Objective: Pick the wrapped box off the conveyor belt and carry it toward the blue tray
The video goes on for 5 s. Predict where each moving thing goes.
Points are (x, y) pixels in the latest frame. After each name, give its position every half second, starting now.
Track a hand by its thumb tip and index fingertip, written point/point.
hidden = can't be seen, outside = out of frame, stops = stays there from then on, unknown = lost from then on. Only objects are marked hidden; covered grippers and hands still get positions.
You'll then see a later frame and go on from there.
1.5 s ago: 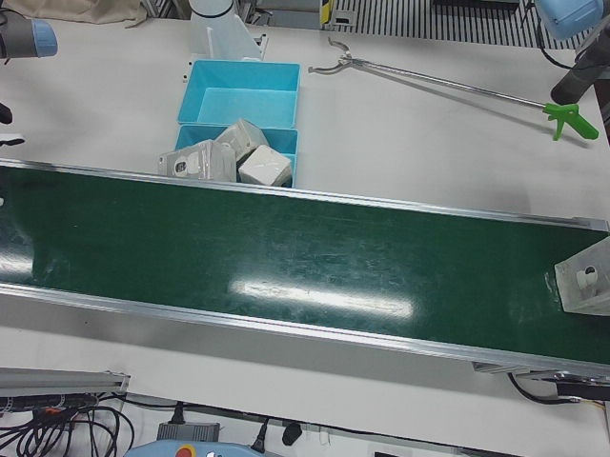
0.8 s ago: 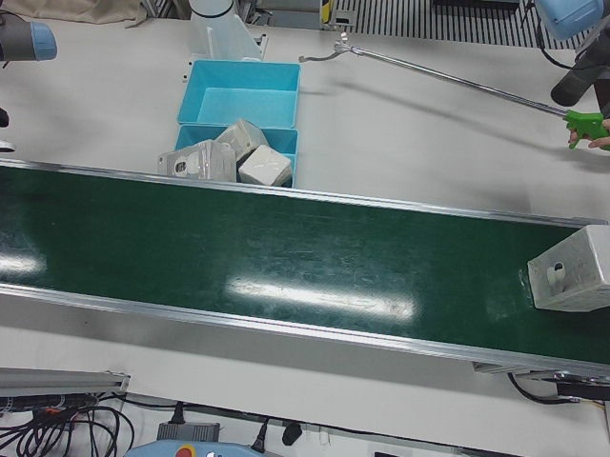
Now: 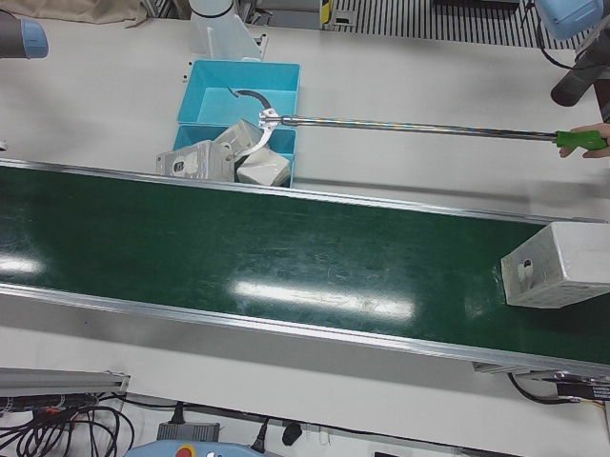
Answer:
large wrapped white box: (558, 264) (540, 262) (523, 259) (505, 257) (488, 255) (470, 253) (449, 250) (428, 248) (413, 246) (394, 243) (374, 241)
reacher tool with green handle: (429, 129) (430, 117) (432, 106) (434, 95) (434, 116) (435, 135) (441, 140) (448, 148) (457, 174) (452, 154) (446, 132)
small wrapped white box: (195, 165) (211, 162) (227, 160) (243, 157) (241, 158) (239, 148) (241, 93) (242, 46) stops
small wrapped white box: (238, 144) (247, 128) (256, 112) (265, 96) stops
small wrapped white box: (263, 169) (261, 171) (258, 173) (256, 175) (255, 176) (254, 176) (254, 176) (255, 176) (256, 175) (235, 169) (212, 163)
left robot hand: (6, 146)/(0, 205) (8, 144)/(0, 204) (10, 143)/(0, 203) (12, 142)/(0, 202) outside outside outside (12, 130)/(0, 202) (14, 134)/(0, 215) stops
human hand on the right: (571, 130)/(561, 155) (575, 124)/(560, 149) (579, 118)/(559, 143) (583, 112)/(558, 136) (582, 110)/(562, 135) (584, 111)/(569, 136) (597, 128)/(582, 153) (607, 144)/(594, 169) (598, 159)/(595, 181) (599, 145)/(585, 170) (600, 130)/(574, 157)

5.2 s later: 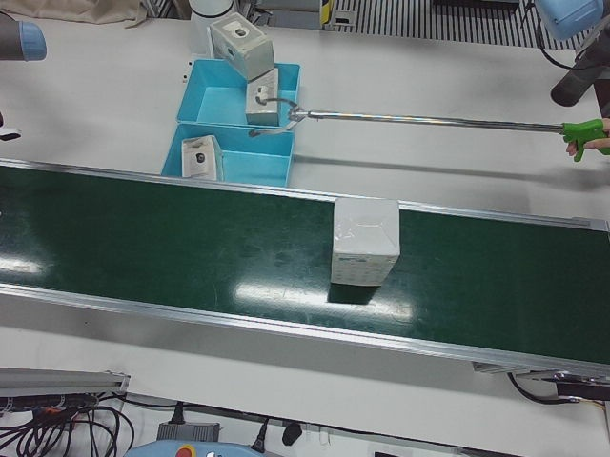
large wrapped white box: (365, 240) (347, 238) (328, 236) (310, 234) (284, 231) (267, 230) (251, 228) (235, 226) (212, 223) (194, 222) (179, 220)
reacher tool with green handle: (443, 122) (437, 104) (431, 87) (424, 69) (475, 105) stops
small wrapped white box: (242, 46) (234, 57) (225, 69) (217, 81) (221, 93) stops
left robot hand: (20, 135)/(0, 211) (17, 142)/(0, 215) (13, 150)/(0, 218) (10, 157)/(0, 221) (3, 158)/(0, 223) outside outside outside (3, 176)/(0, 233) outside outside
human hand on the right: (600, 123)/(569, 151) (590, 121)/(560, 146) (579, 119)/(552, 141) (568, 117)/(543, 136) (607, 130)/(582, 145) outside outside outside outside outside outside

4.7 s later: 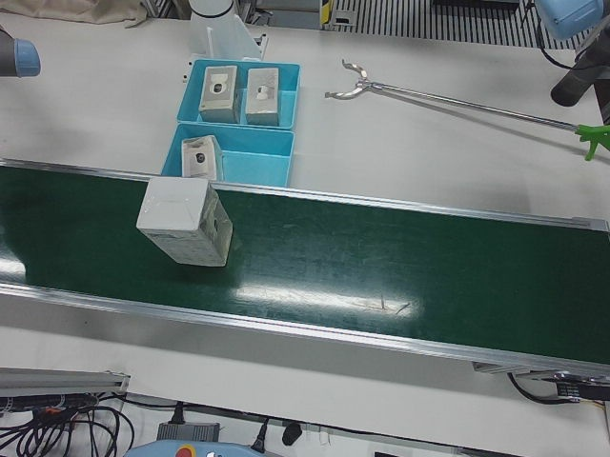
large wrapped white box: (186, 221) (173, 219) (160, 218) (143, 216) (124, 214) (110, 212) (90, 210) (71, 208) (55, 202) (55, 171) (54, 140)
left robot hand: outside outside outside (8, 151)/(0, 222) (15, 151)/(0, 223) (18, 153)/(1, 226) (31, 164)/(9, 231) (26, 167)/(24, 238) (21, 165)/(35, 238) (21, 135)/(26, 195) (21, 106)/(17, 151)

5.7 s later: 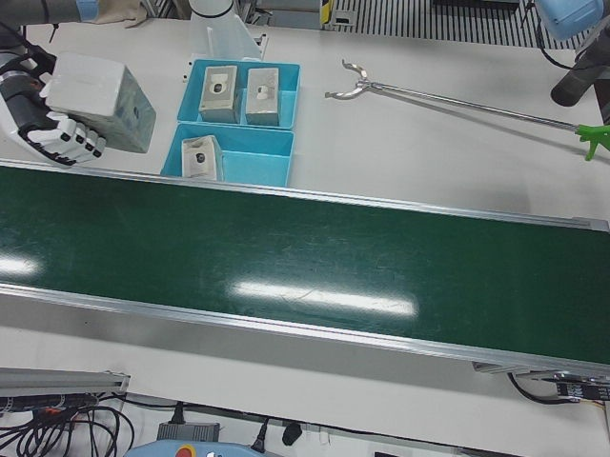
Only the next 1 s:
large wrapped white box: (101, 103) (160, 96) (196, 91)
left robot hand: (63, 72)/(67, 117) (139, 66)/(148, 116) (185, 62)/(198, 115)

